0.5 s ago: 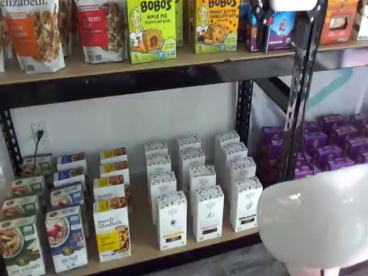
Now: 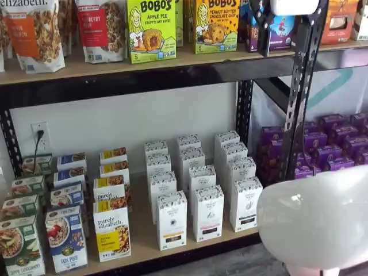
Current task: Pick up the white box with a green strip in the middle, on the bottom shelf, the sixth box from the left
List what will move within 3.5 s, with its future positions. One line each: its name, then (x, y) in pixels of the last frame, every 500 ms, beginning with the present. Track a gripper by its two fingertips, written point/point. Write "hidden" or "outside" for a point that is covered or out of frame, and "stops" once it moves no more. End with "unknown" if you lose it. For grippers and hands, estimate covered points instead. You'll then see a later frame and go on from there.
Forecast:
gripper: (264, 51)/(299, 48) (264, 86)/(296, 79) (261, 114)/(290, 106) (252, 138)/(279, 132) (248, 164)/(273, 158) (242, 179)/(265, 172) (235, 190)/(258, 183) (233, 192)/(255, 186)

